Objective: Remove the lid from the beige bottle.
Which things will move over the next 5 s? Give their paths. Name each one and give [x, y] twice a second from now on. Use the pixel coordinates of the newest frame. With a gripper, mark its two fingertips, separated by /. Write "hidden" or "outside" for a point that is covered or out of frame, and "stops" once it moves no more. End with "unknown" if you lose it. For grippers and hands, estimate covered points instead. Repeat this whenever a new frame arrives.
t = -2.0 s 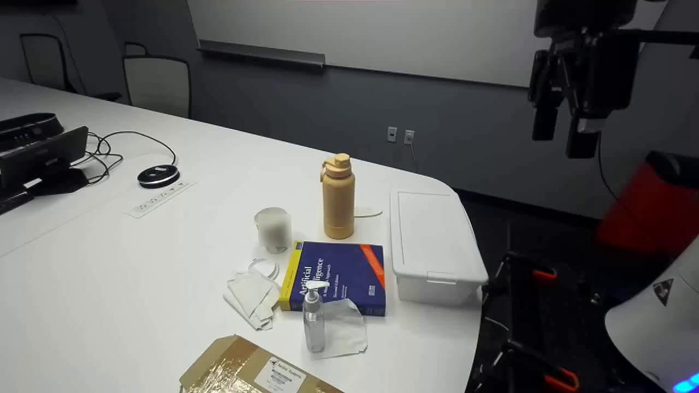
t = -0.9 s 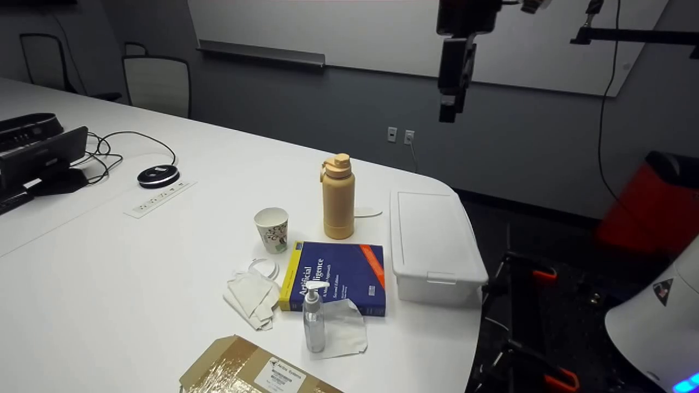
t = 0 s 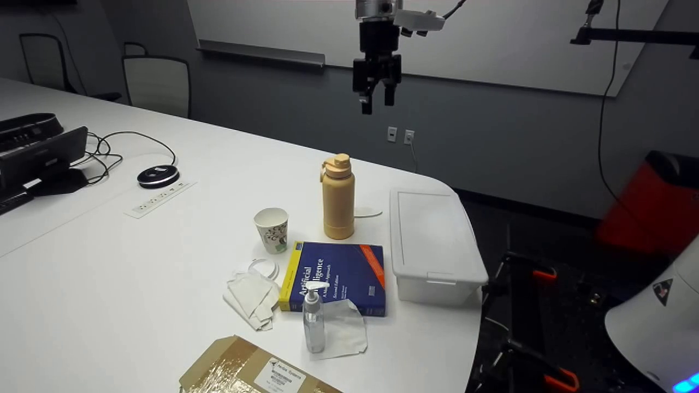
gripper: [388, 105]/[368, 114] [367, 121]/[346, 129] [354, 136]/[334, 144] [350, 146]/[330, 154] [348, 149]/[328, 158] [349, 152]/[329, 161] [346, 158]/[333, 164] [345, 159]/[336, 164] [345, 160]/[336, 165] [345, 160]/[338, 166] [346, 161]/[342, 167]

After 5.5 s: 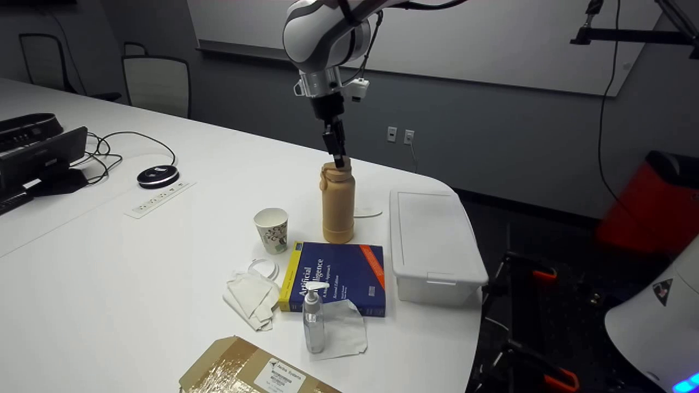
gripper: [342, 160]/[340, 166] [337, 160]/[336, 166] [336, 161]/[339, 166] [335, 159]/[340, 163] [335, 159]/[340, 163] [337, 154]/[340, 159] [339, 153]/[336, 158] [337, 154]/[330, 160] [333, 159]/[323, 164] stops

